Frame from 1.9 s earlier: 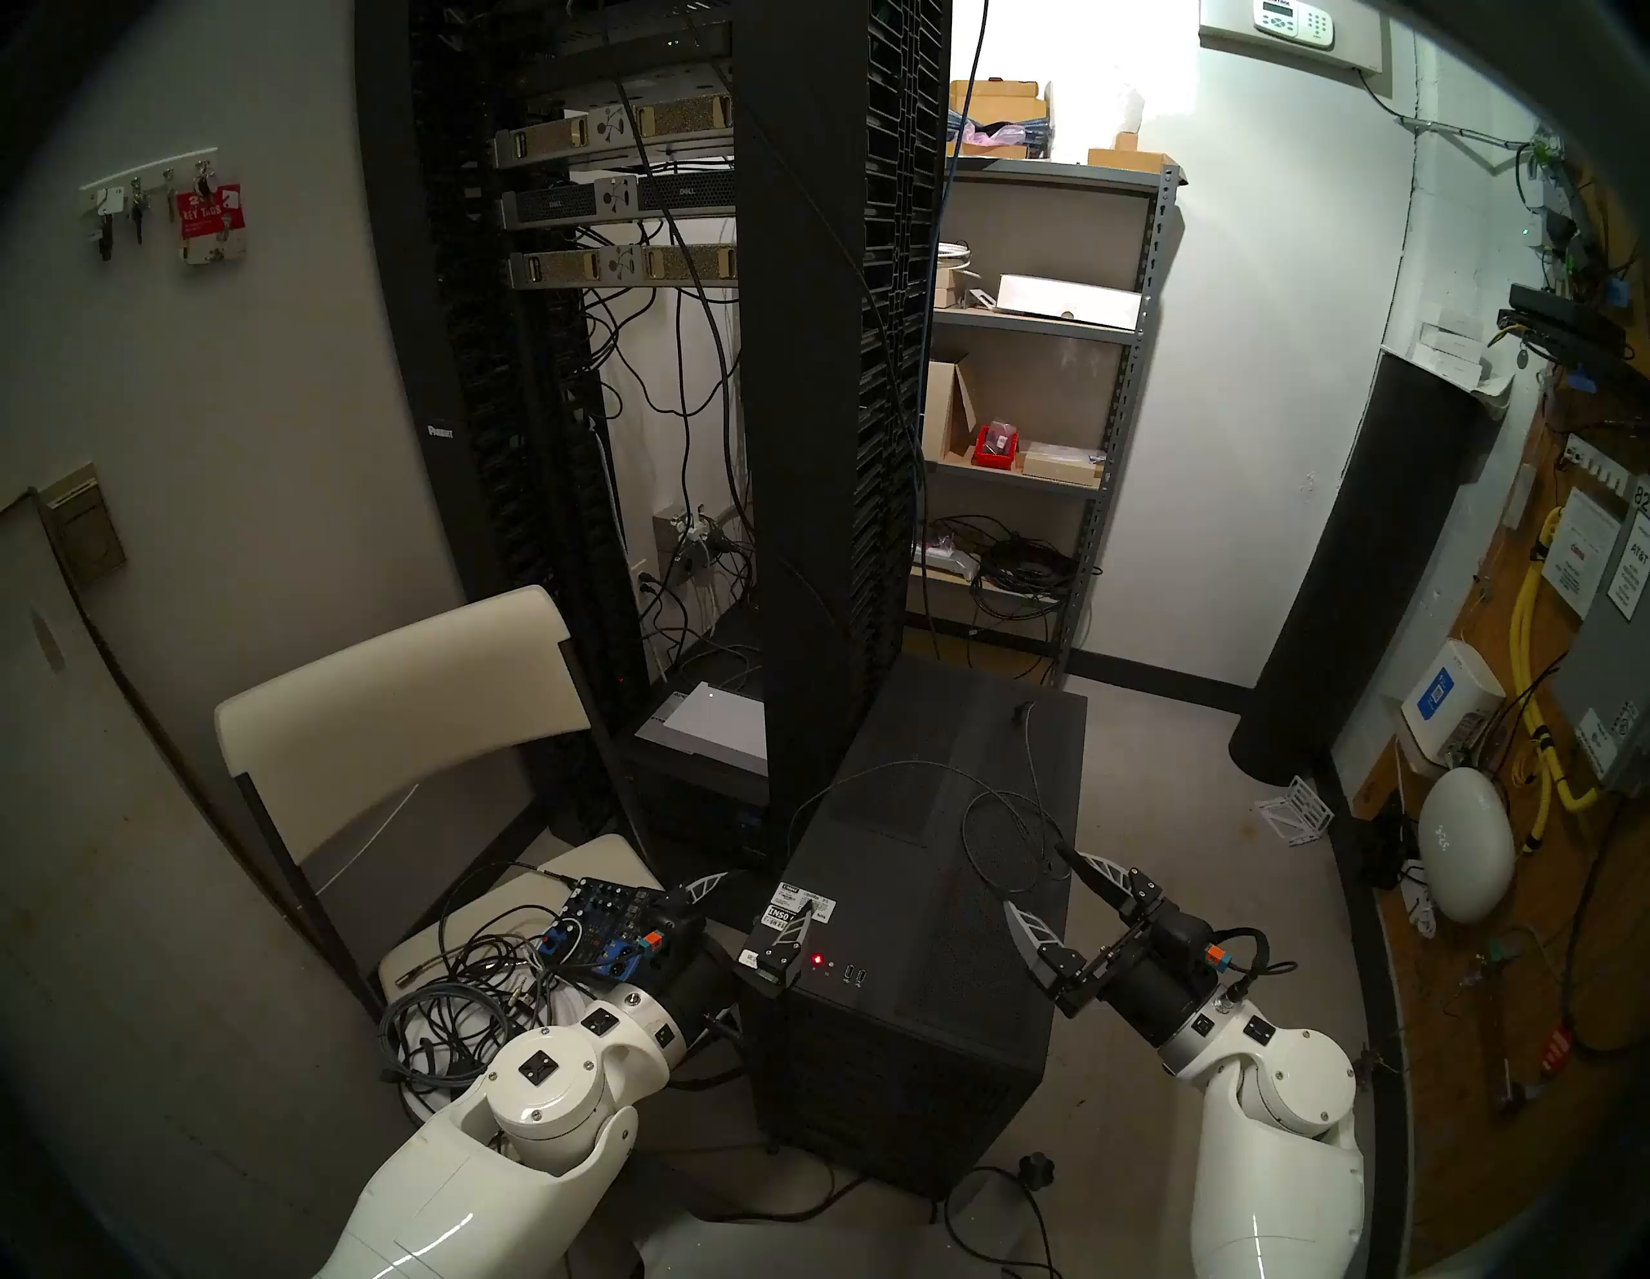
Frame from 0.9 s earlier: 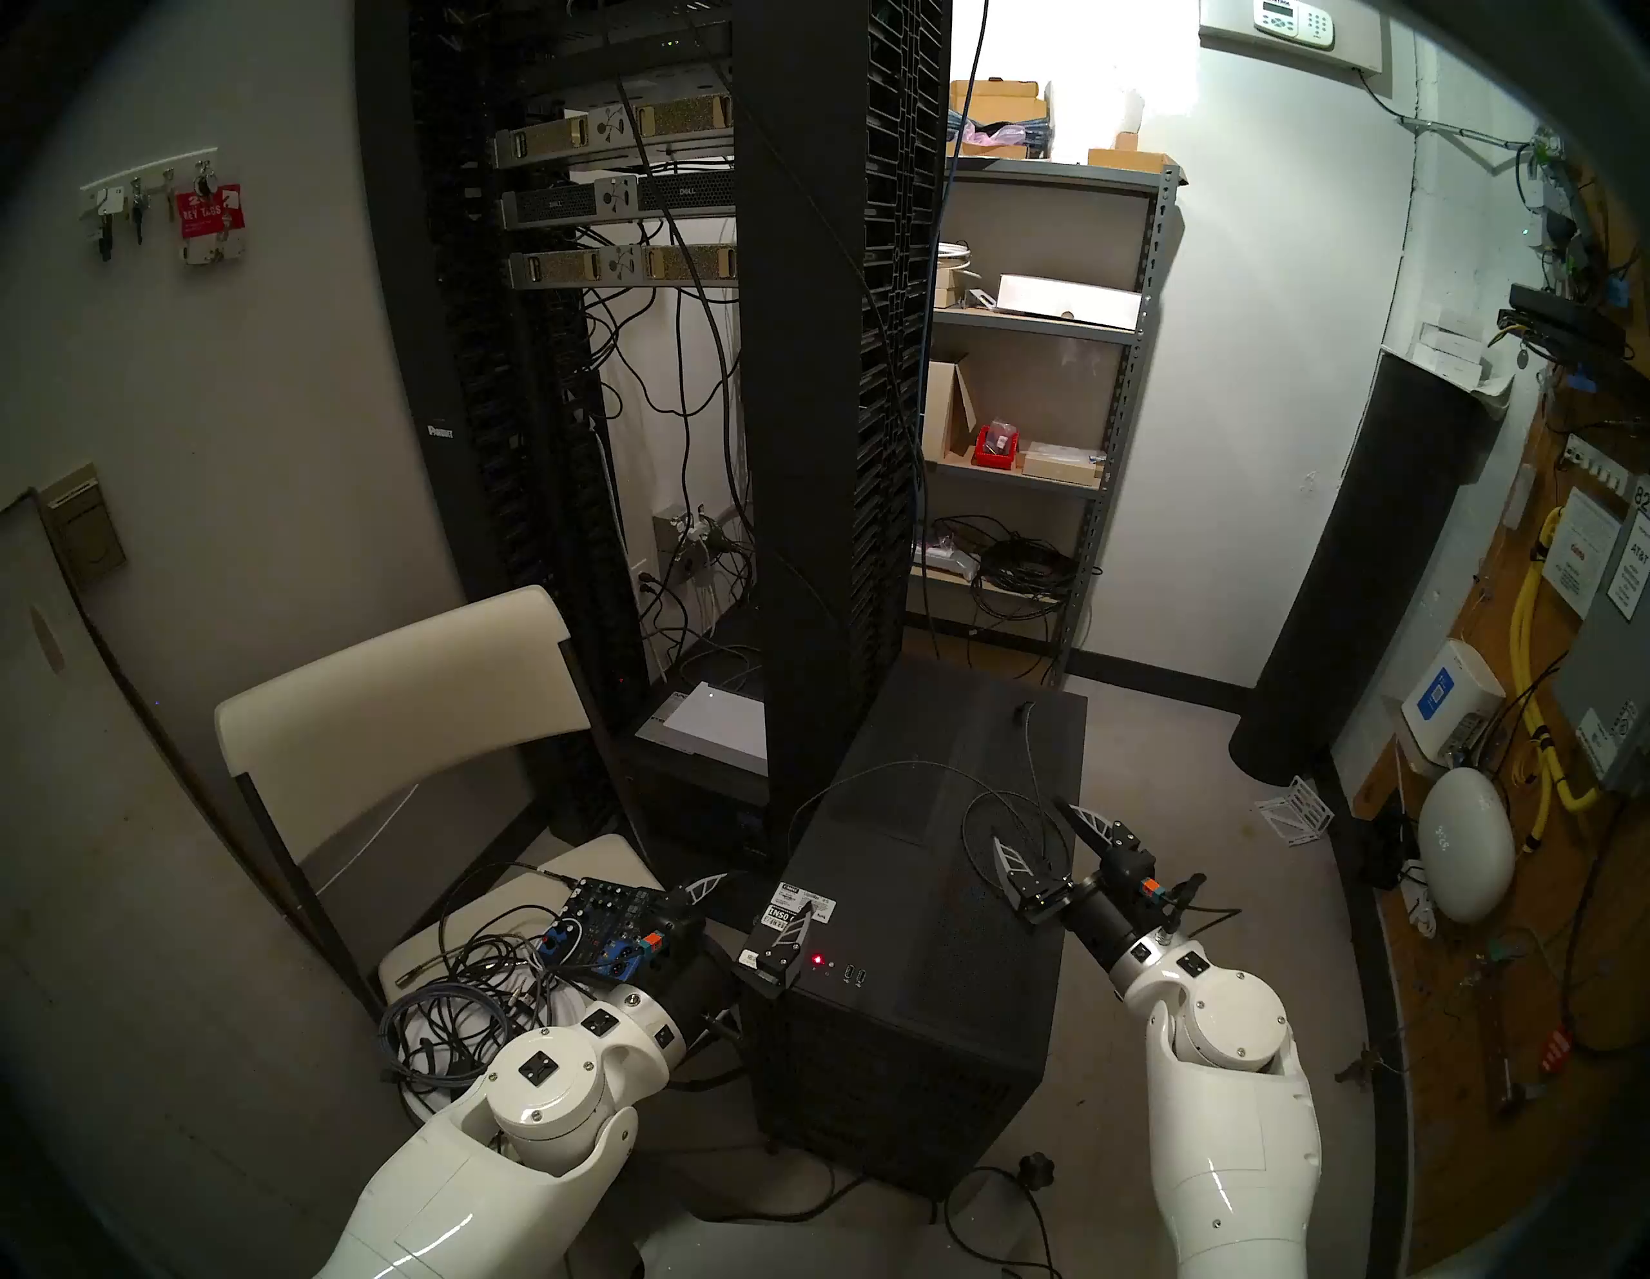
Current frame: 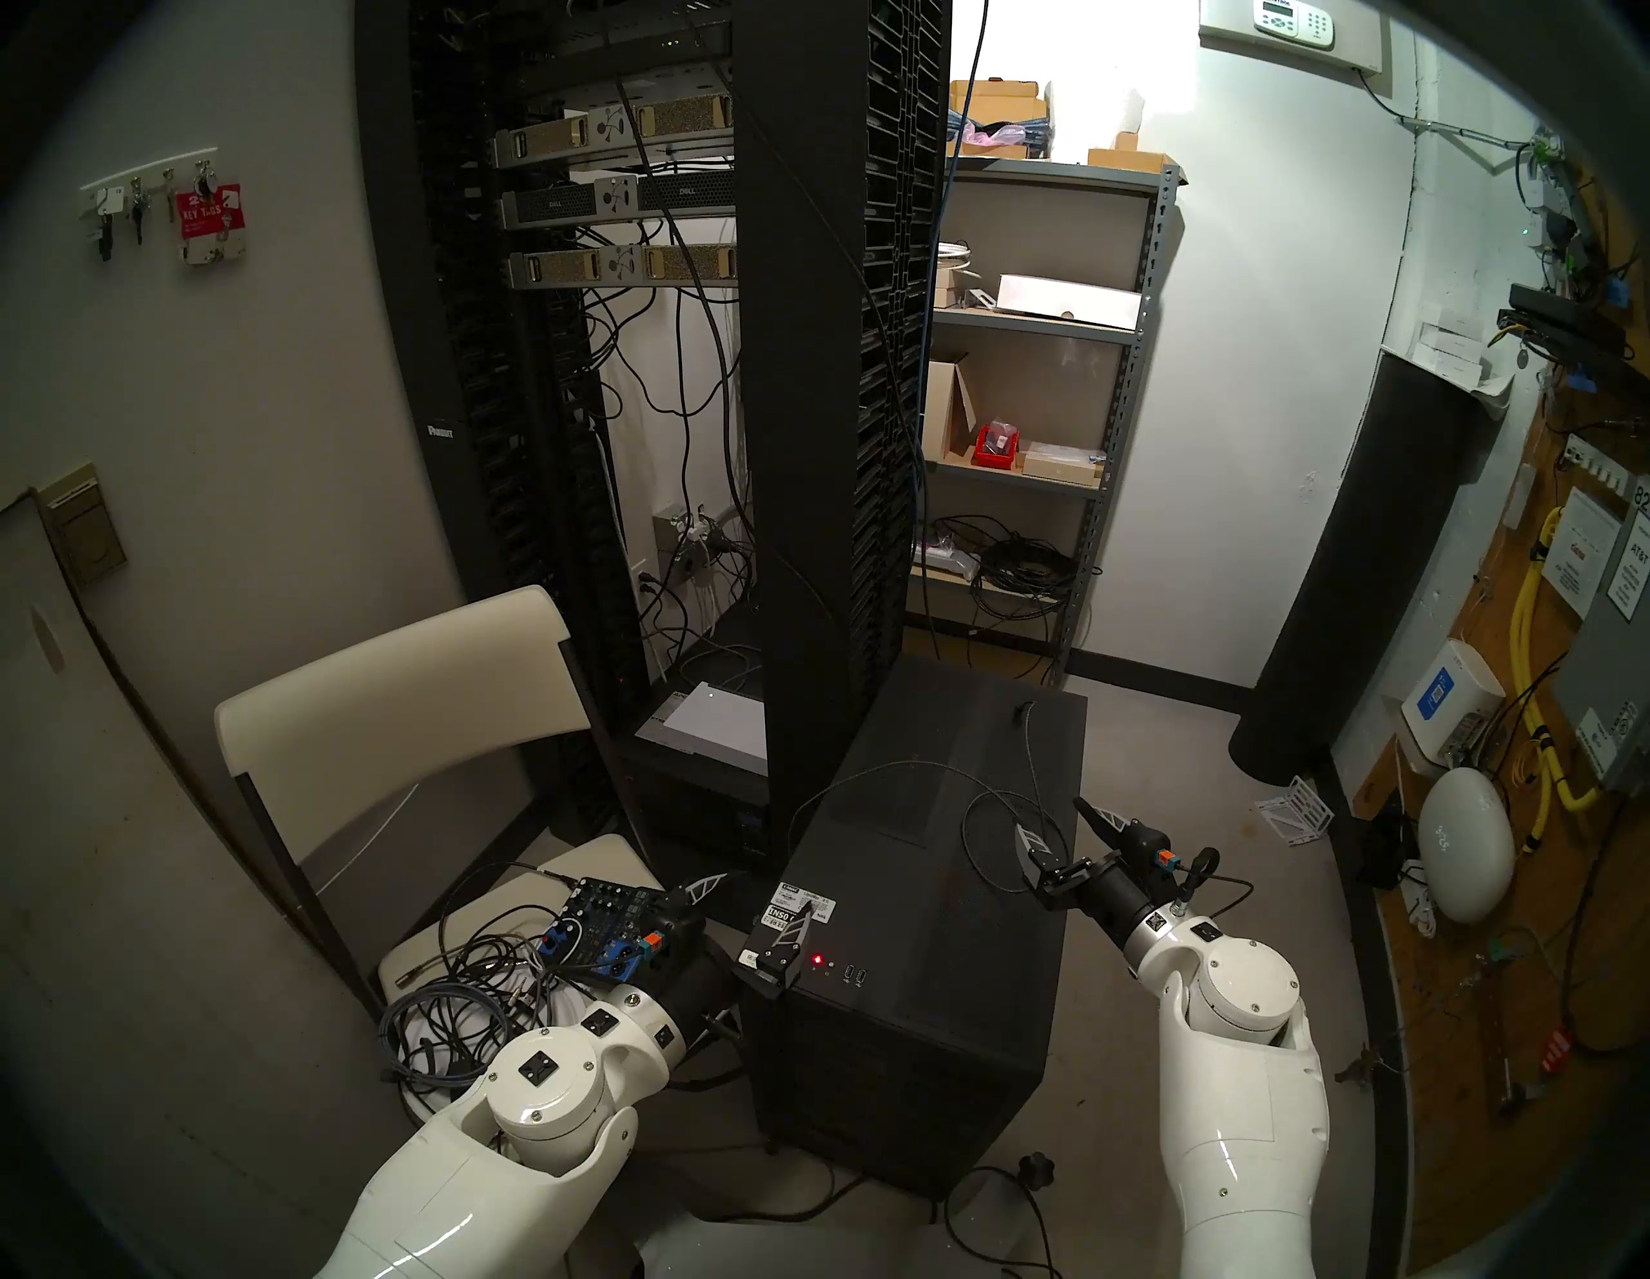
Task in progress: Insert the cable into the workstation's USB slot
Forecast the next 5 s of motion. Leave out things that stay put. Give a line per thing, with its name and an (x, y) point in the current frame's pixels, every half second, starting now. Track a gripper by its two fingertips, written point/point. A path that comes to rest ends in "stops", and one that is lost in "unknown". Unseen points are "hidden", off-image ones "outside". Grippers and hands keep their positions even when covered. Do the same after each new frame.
black USB cable: (982, 799) (982, 799) (982, 799) (983, 798) (986, 796) (991, 802) (982, 820) (965, 847) (948, 874) (945, 896) (942, 910)
robot's left gripper: (744, 871)/(808, 900) (744, 871)/(808, 900) (744, 871)/(808, 900) (744, 871)/(808, 900) (743, 871)/(809, 900) (758, 869)/(823, 900) (858, 844)/(926, 883) (932, 853)/(995, 875) (929, 828)/(985, 823) (915, 811)/(968, 799) (894, 805)/(940, 791)
robot's right gripper: (1072, 804)/(1015, 819) (1064, 801)/(1007, 815) (1069, 782)/(1012, 795) (1076, 778)/(1022, 784) (1039, 775)/(1025, 776) (1047, 759)/(1045, 760) (1041, 797)/(1039, 798) (1006, 848)/(1004, 850) (977, 875)/(975, 877) (980, 884)/(978, 886) (987, 906)/(985, 908)

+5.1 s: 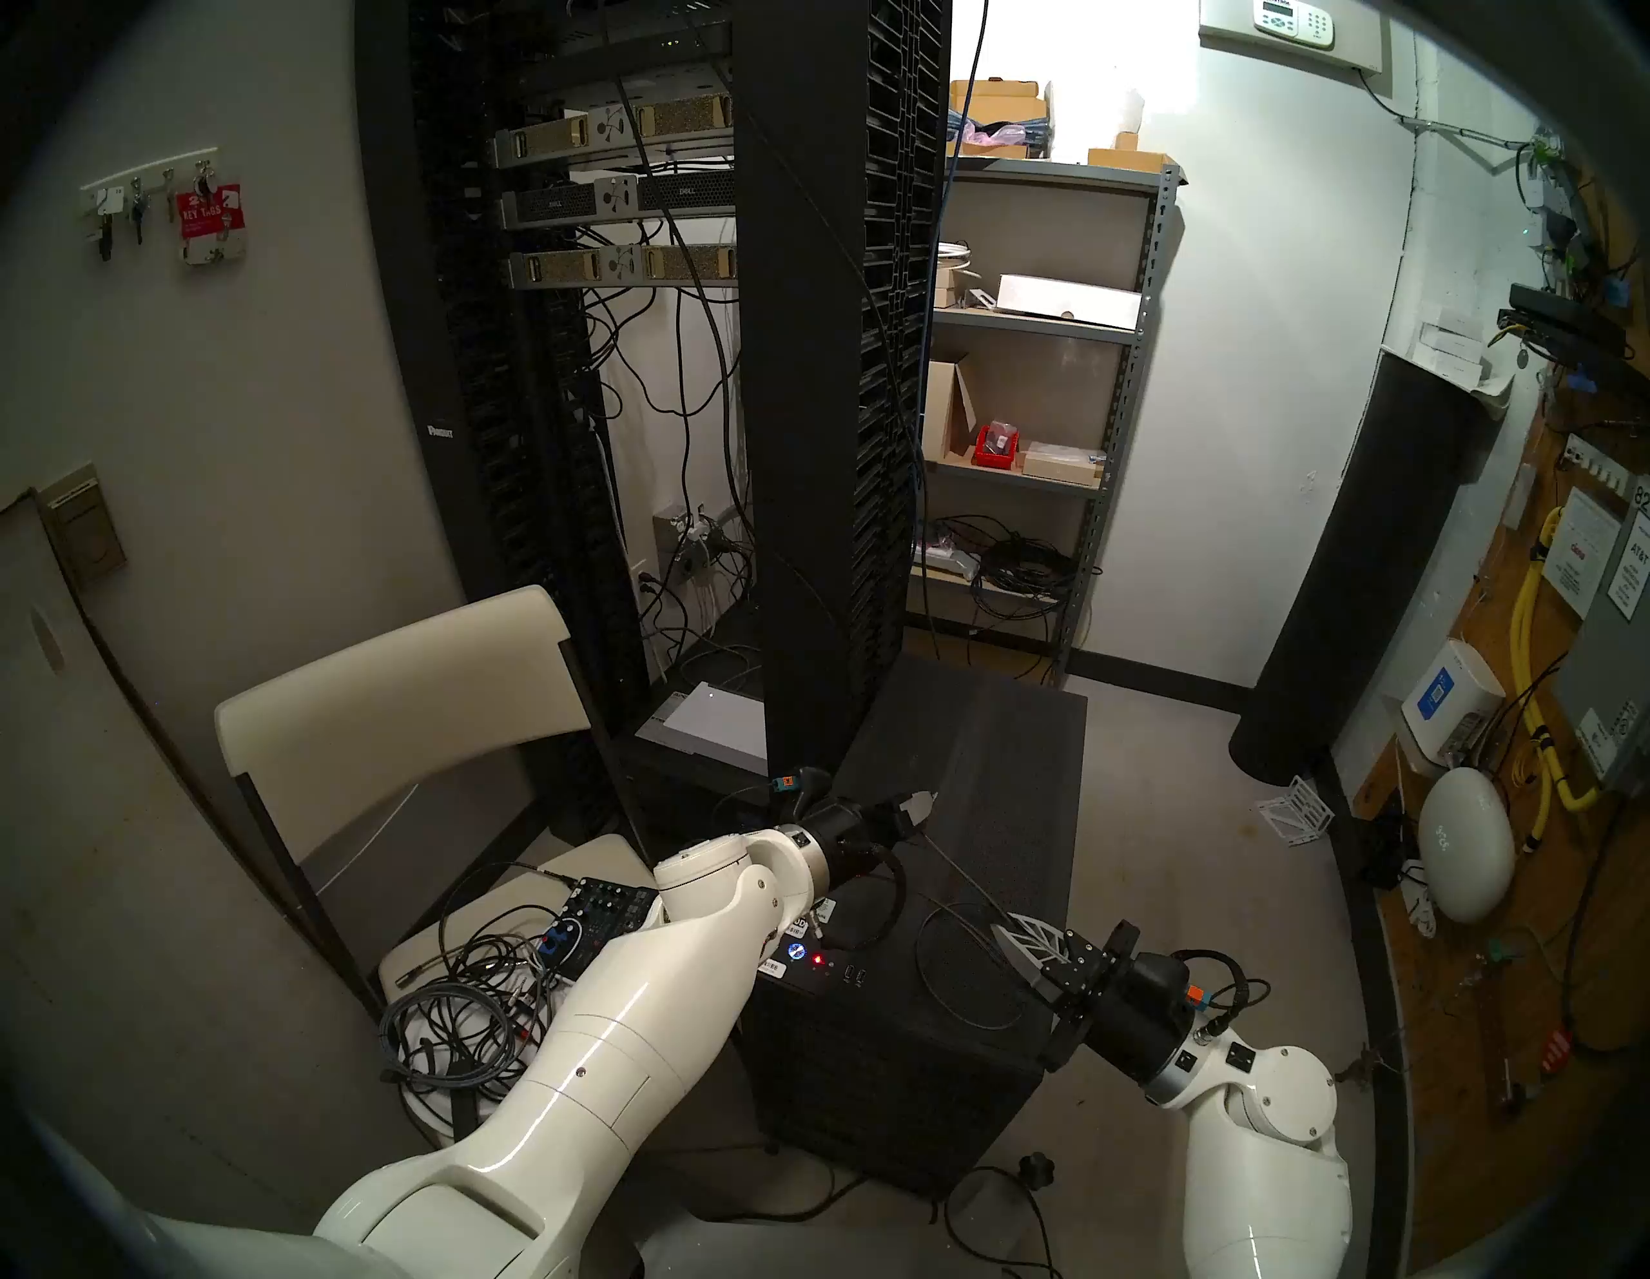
robot's left gripper: (888, 802)/(935, 789) (912, 778)/(919, 776) (878, 789)/(924, 770) (891, 818)/(934, 794) (909, 810)/(953, 784) (912, 811)/(956, 783) (906, 816)/(934, 802) (911, 795)/(923, 790) (910, 798)/(912, 798) (864, 807)/(866, 806) (878, 804)/(880, 804)
robot's right gripper: (990, 911)/(988, 913) (996, 920)/(995, 923) (1012, 895)/(1010, 897) (988, 887)/(986, 889) (967, 894)/(966, 896) (962, 909)/(960, 912) (992, 924)/(991, 927) (1000, 940)/(999, 942) (995, 916)/(993, 920) (1018, 884)/(984, 924) (1013, 866)/(980, 910)

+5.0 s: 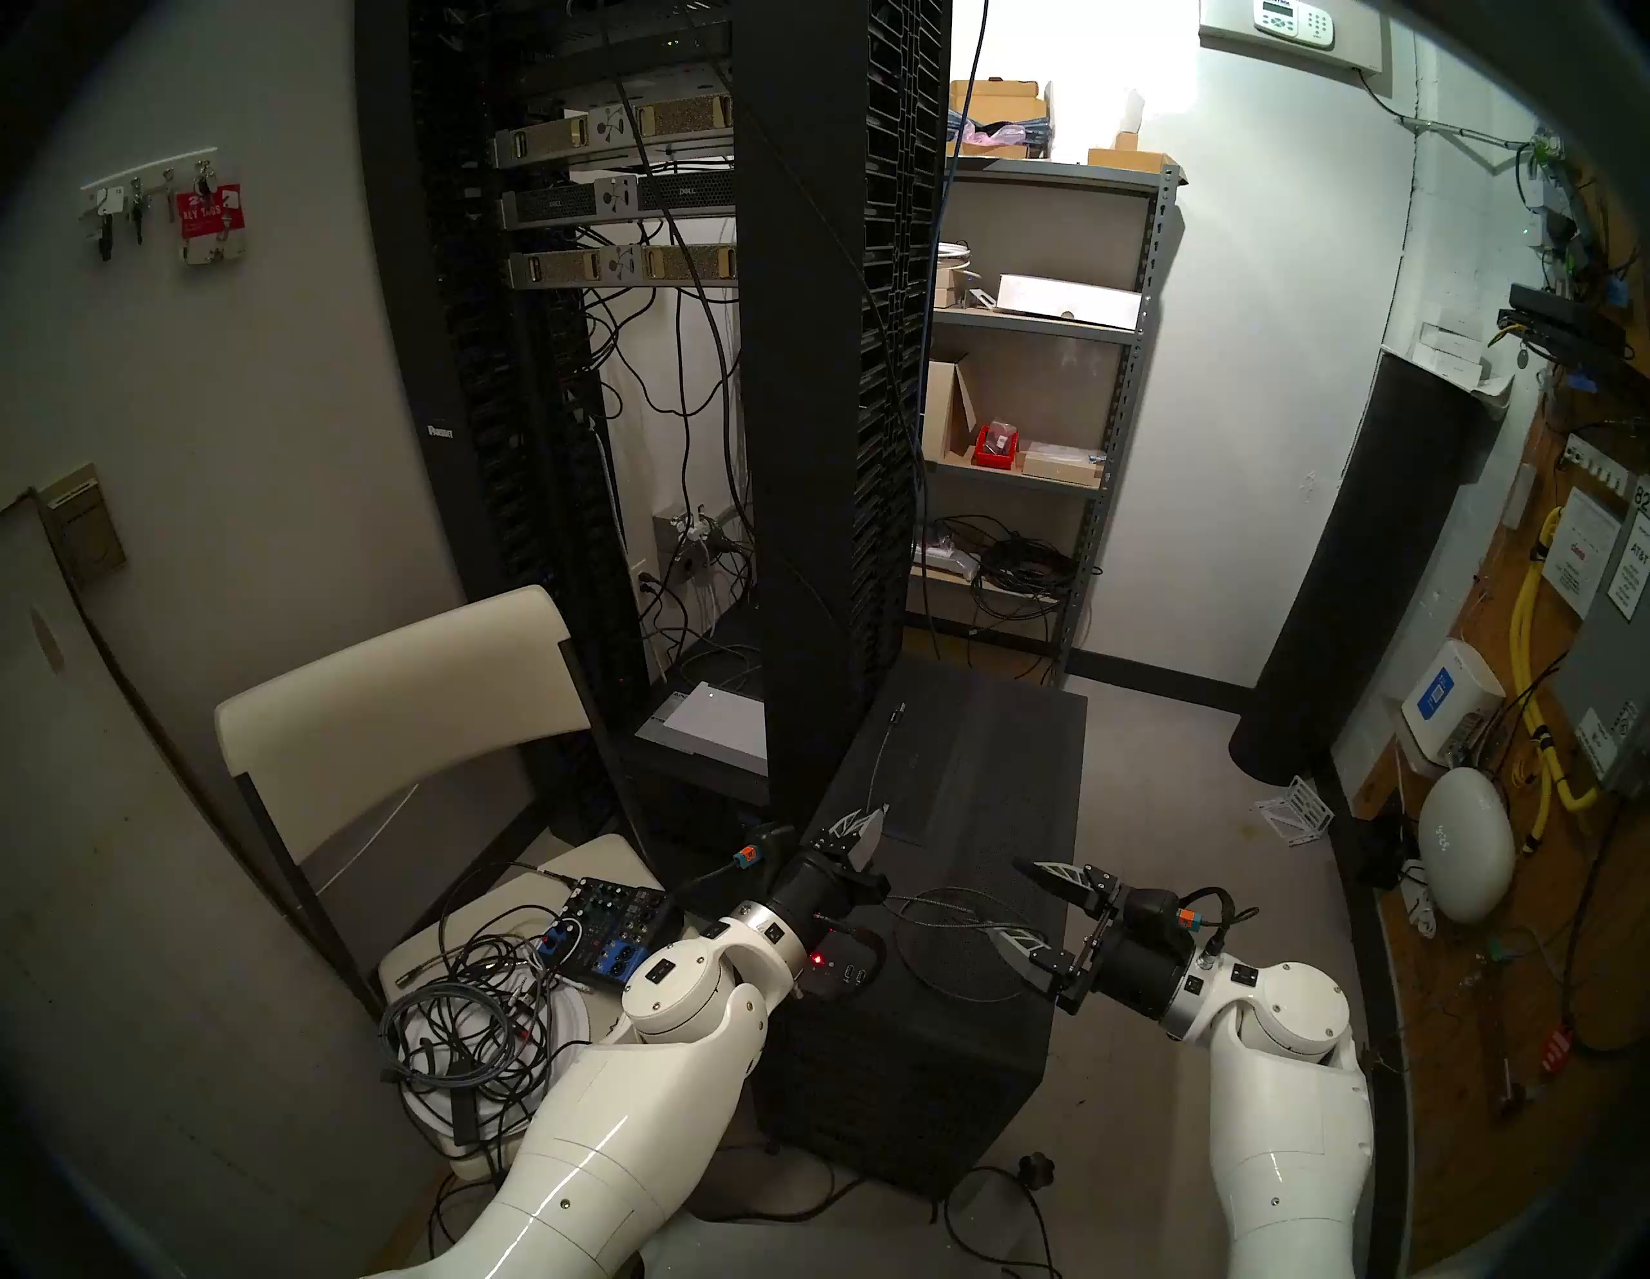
black USB cable: (925, 908) (951, 939) (941, 946) (948, 959) (955, 972) (954, 977) (956, 984) (957, 983) (957, 978) (961, 967) (970, 966)
robot's left gripper: (878, 804)/(880, 804) (872, 818)/(874, 818) (864, 794)/(866, 794) (900, 840)/(903, 840) (905, 866)/(908, 867) (908, 857)/(910, 858) (916, 855)/(918, 857) (915, 856)/(918, 857) (915, 858)/(917, 859) (890, 847)/(955, 886) (833, 789)/(900, 821)
robot's right gripper: (1013, 866)/(980, 910) (1008, 900)/(982, 951) (998, 923)/(974, 975) (1000, 843)/(969, 879) (989, 783)/(960, 790) (971, 767)/(945, 769) (966, 764)/(942, 765) (963, 760)/(947, 761) (955, 761)/(949, 761) (966, 743)/(965, 743) (965, 758)/(964, 759)

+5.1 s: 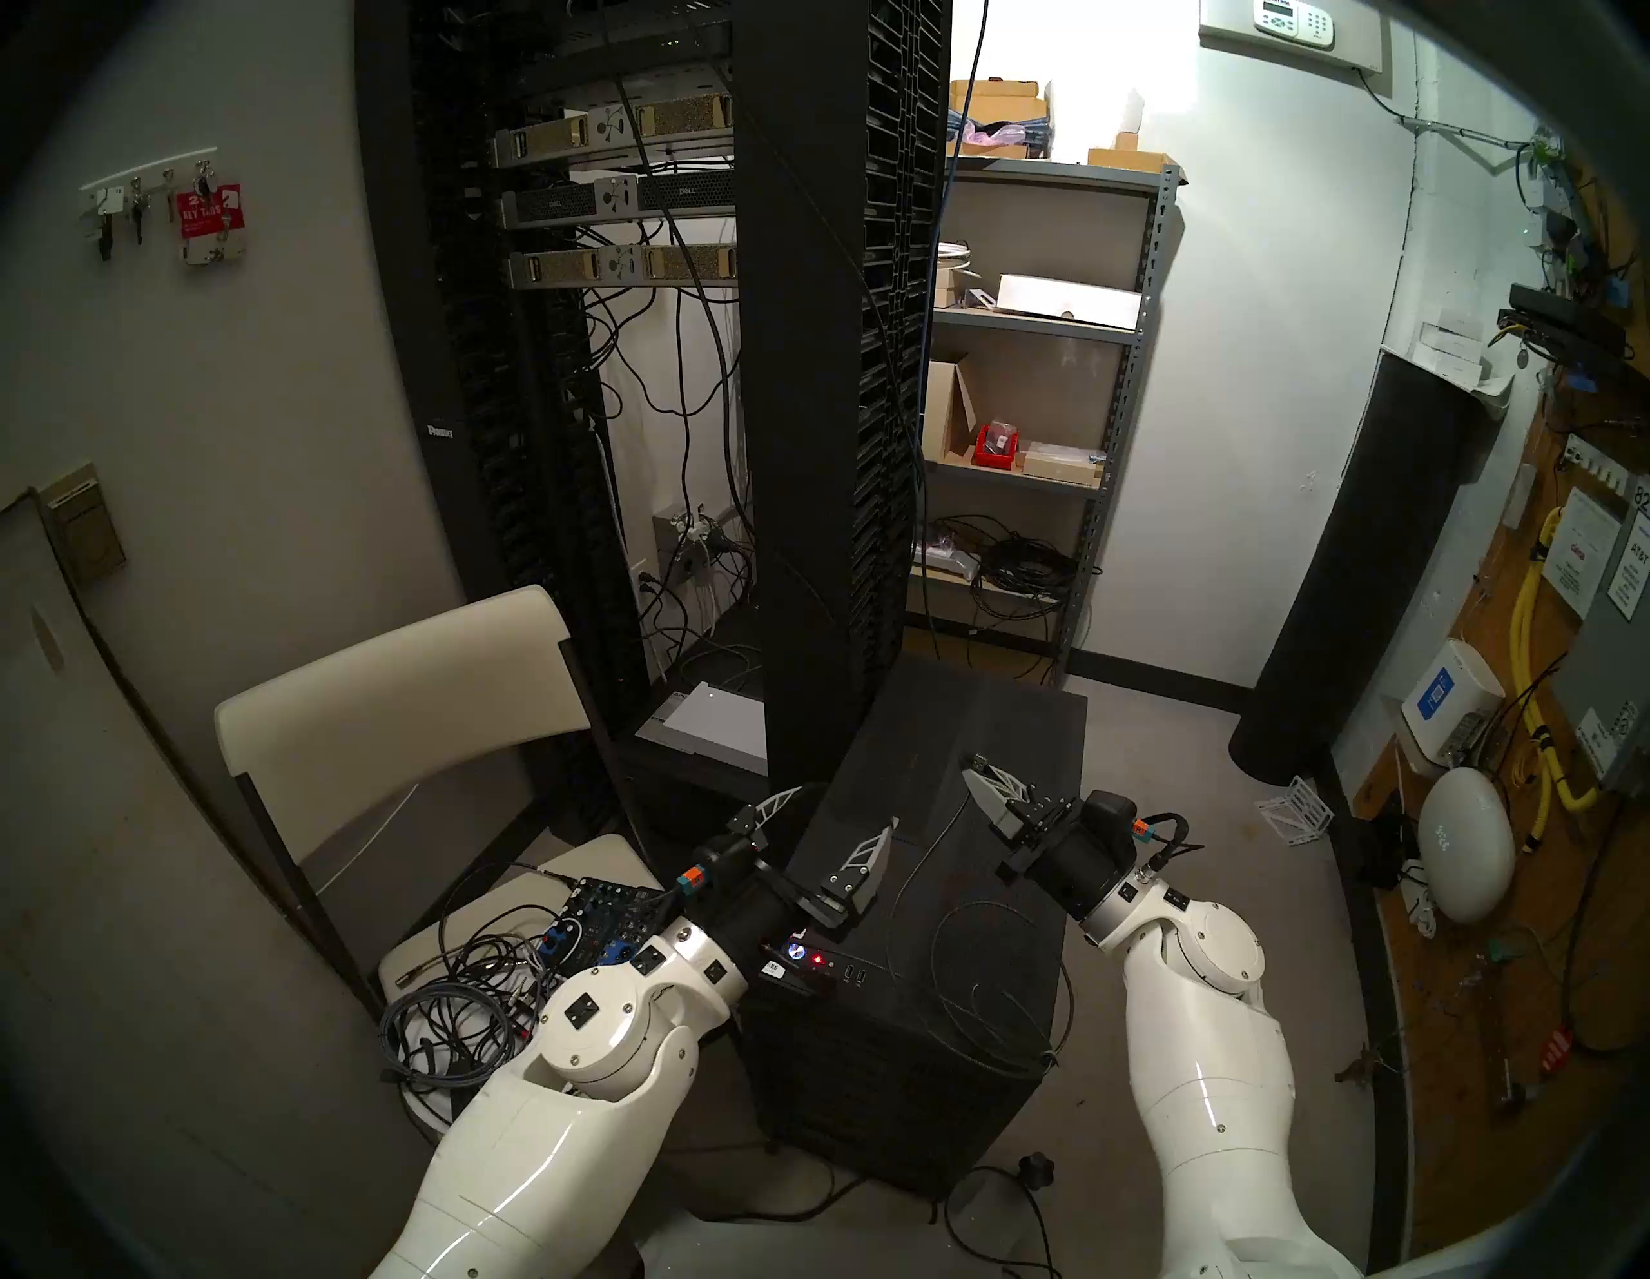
black USB cable: (972, 967) (953, 1015) (934, 1042) (947, 1037) (954, 1066) (953, 1092) (926, 1107) (916, 1099) (906, 1091) stops
robot's left gripper: (821, 784)/(887, 815) (790, 828)/(856, 855) (794, 848)/(861, 874) (796, 847)/(863, 875) (788, 857)/(856, 886) (787, 863)/(854, 893) (789, 869)/(858, 902) (798, 898)/(872, 947) (829, 923)/(908, 971) (858, 930)/(934, 975) (898, 912)/(925, 928)
robot's right gripper: (964, 763)/(963, 763) (940, 811)/(939, 813) (934, 847)/(933, 850) (948, 835)/(946, 838) (949, 849)/(947, 852) (941, 889)/(939, 892) (934, 905)/(932, 908) (912, 868)/(910, 870) (902, 846)/(901, 848) stops

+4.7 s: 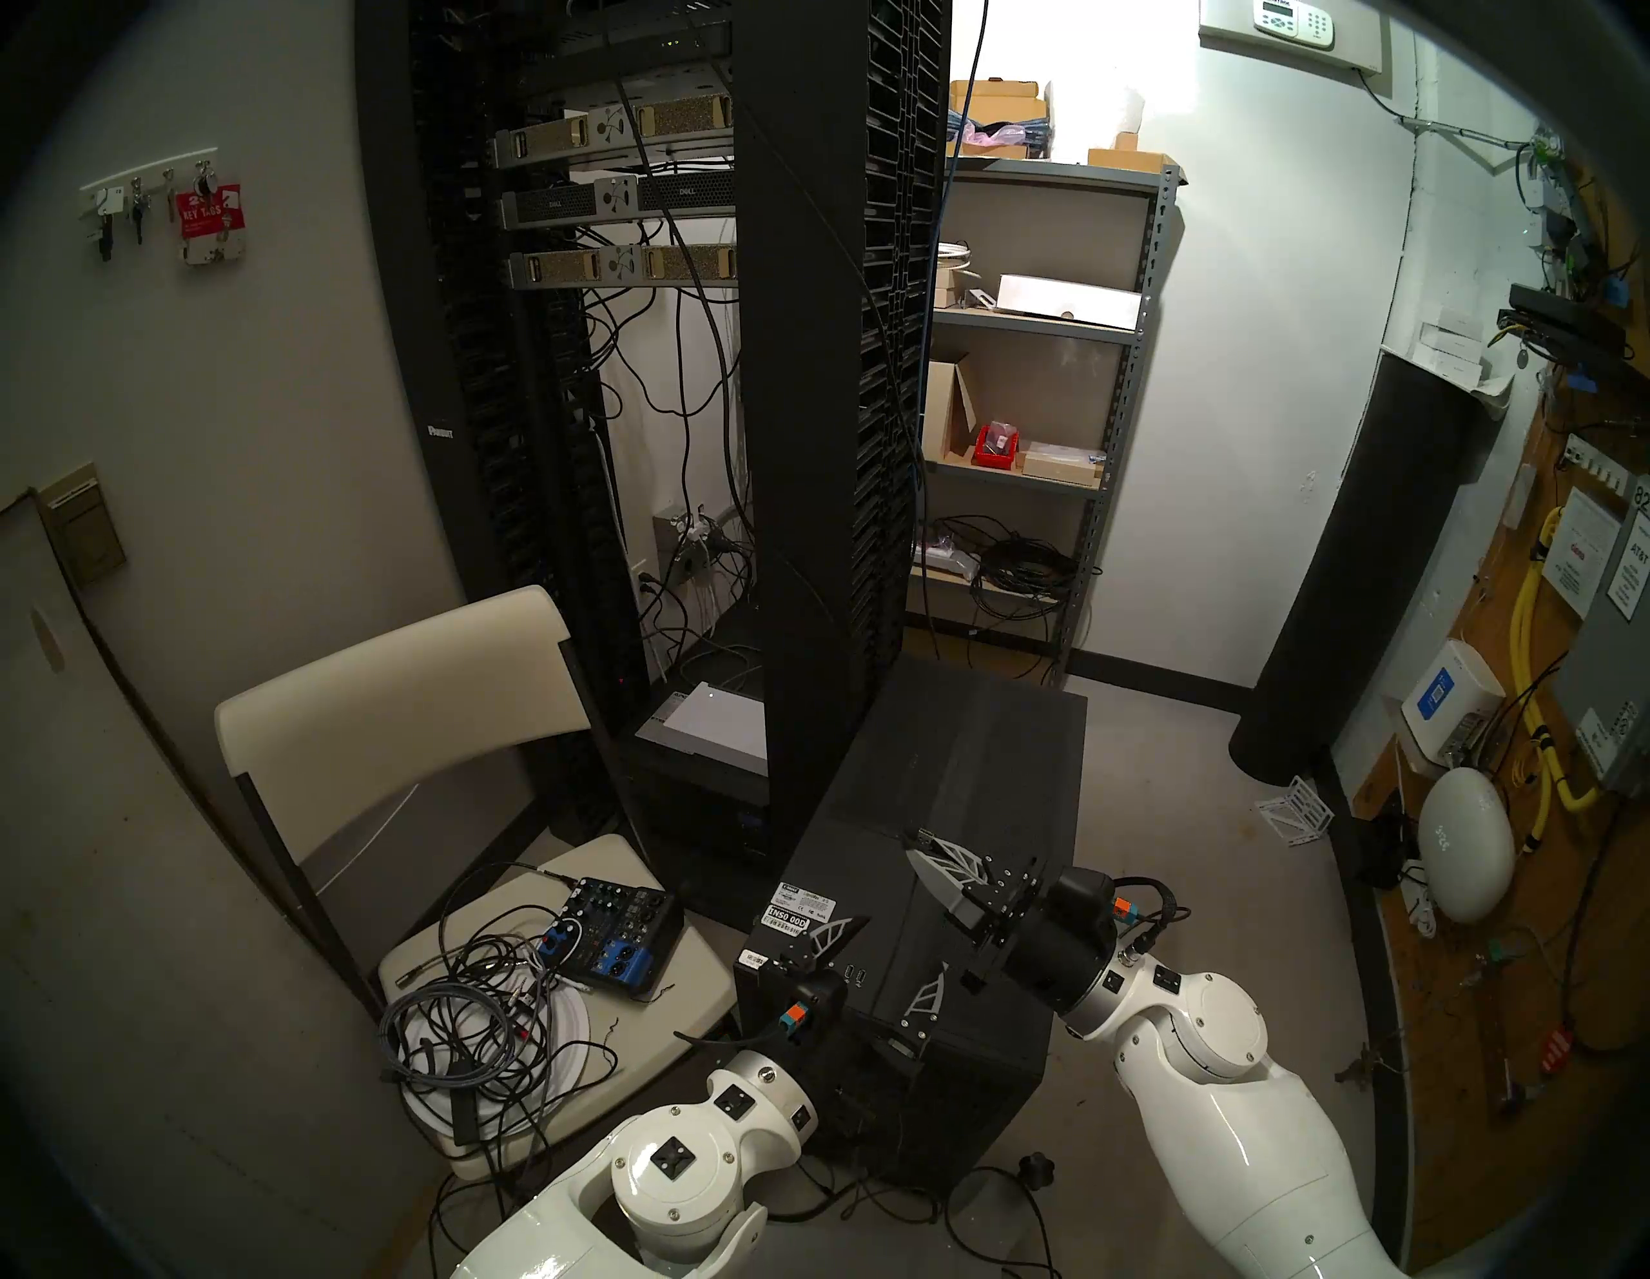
black USB cable: (902, 1088) (890, 1088) (882, 1088) (873, 1084) (861, 1067) (864, 1067) (877, 1091) (889, 1114) (883, 1107) (886, 1102) (899, 1109)
robot's left gripper: (865, 915)/(940, 960) (909, 911)/(921, 918) (900, 892)/(902, 894) (891, 879)/(893, 881) (876, 861)/(879, 862) (896, 876)/(898, 876) (885, 920)/(887, 919) (897, 949)/(899, 949) (892, 950)/(894, 949) (901, 928)/(903, 927) (913, 936)/(915, 935)
robot's right gripper: (908, 838)/(907, 840) (915, 833)/(914, 835) (930, 829)/(929, 830) (927, 832)/(912, 846) (958, 828)/(922, 868) (950, 847)/(912, 901) (947, 852)/(911, 914) (940, 843)/(909, 902) (924, 838)/(897, 894) (908, 844)/(883, 899) (904, 850)/(883, 895)

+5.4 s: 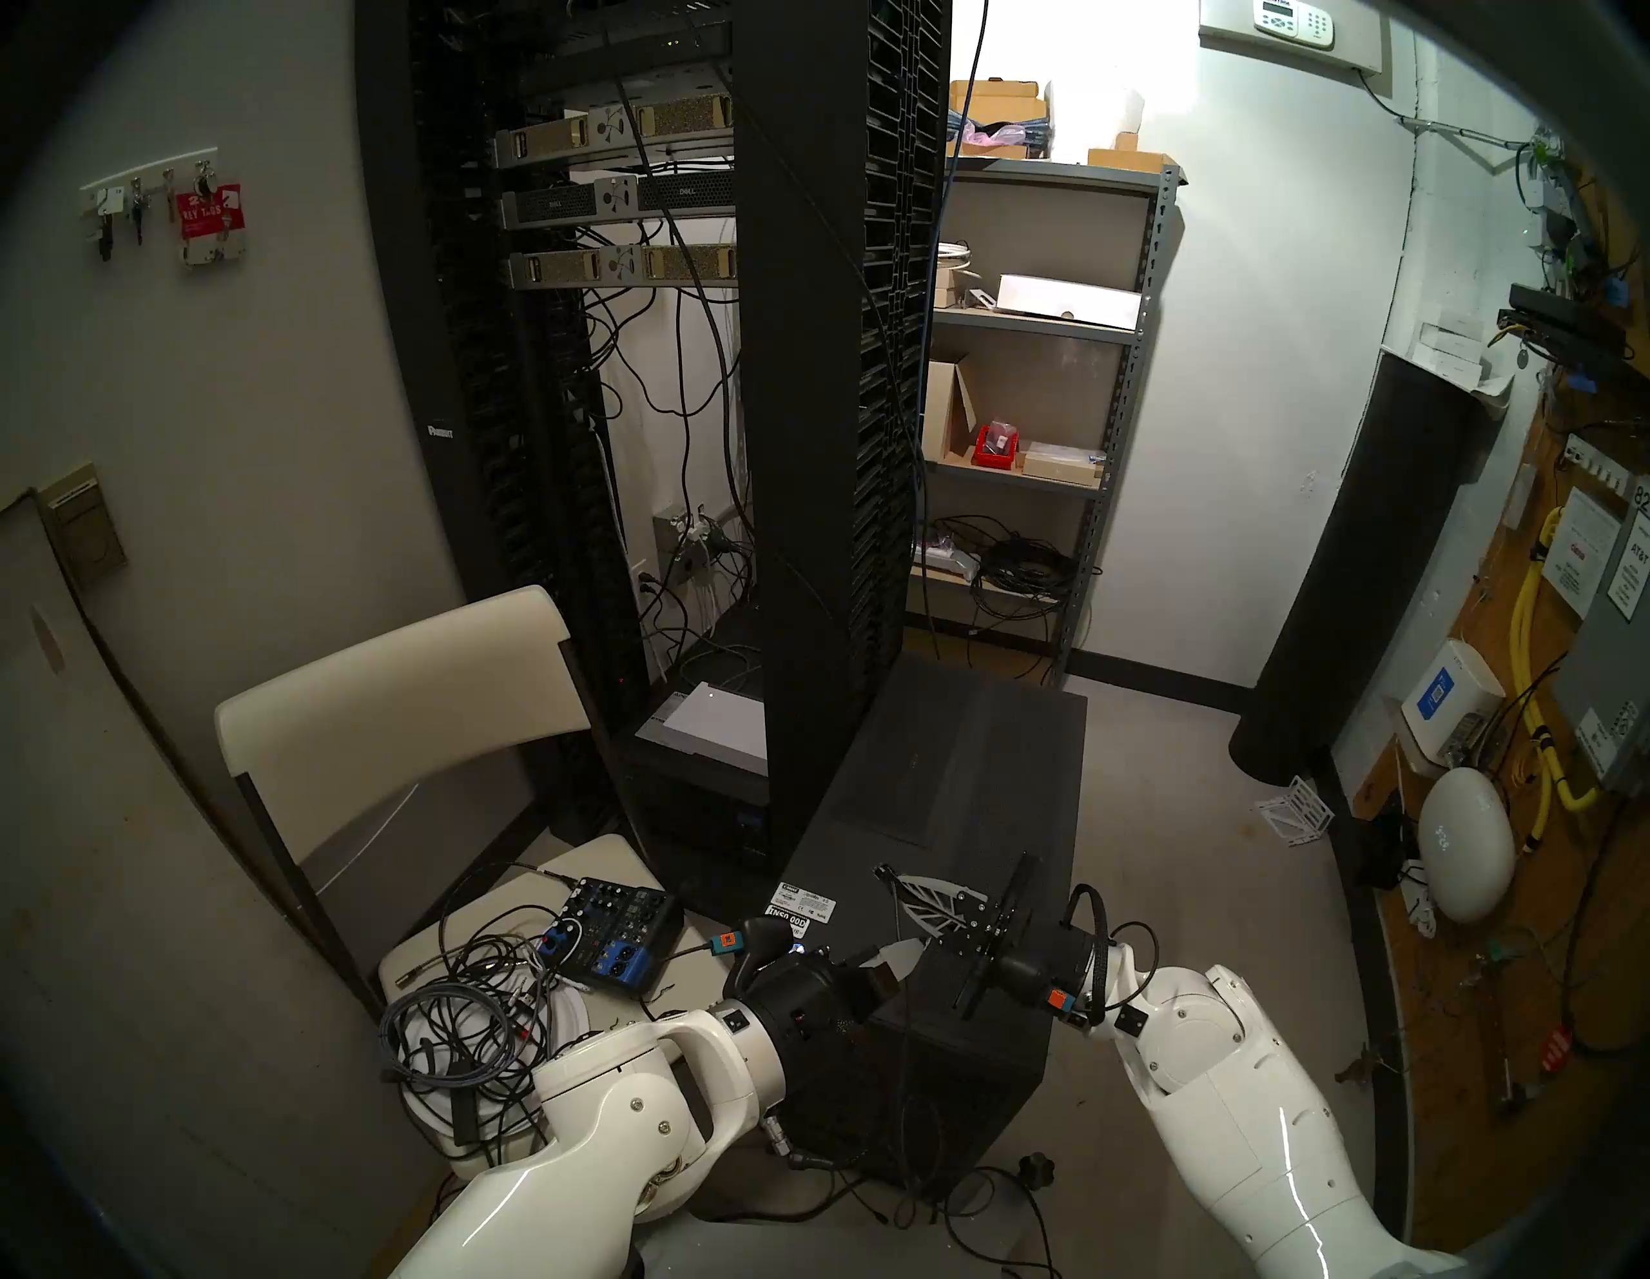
black USB cable: (907, 1117) (905, 1106) (913, 1100) (924, 1098) (941, 1107) (954, 1120) (966, 1127) (977, 1133) (983, 1138) stops
robot's left gripper: (919, 938)/(921, 937) (920, 938)/(924, 937) (866, 912)/(936, 926) (864, 931)/(937, 984) (849, 919)/(907, 990) (884, 887)/(922, 949) (906, 874)/(926, 905) (902, 886)/(916, 904) (915, 916)/(951, 965) (899, 890)/(937, 936) (913, 907)/(937, 935)
robot's right gripper: (896, 866)/(886, 888) (909, 873)/(908, 876) (943, 847)/(941, 850) (943, 856)/(942, 859) (943, 868)/(942, 870) (928, 903)/(927, 906) (937, 932)/(937, 935) (943, 920)/(942, 922) (940, 910)/(940, 913) (943, 929)/(943, 932) (941, 929)/(941, 932)

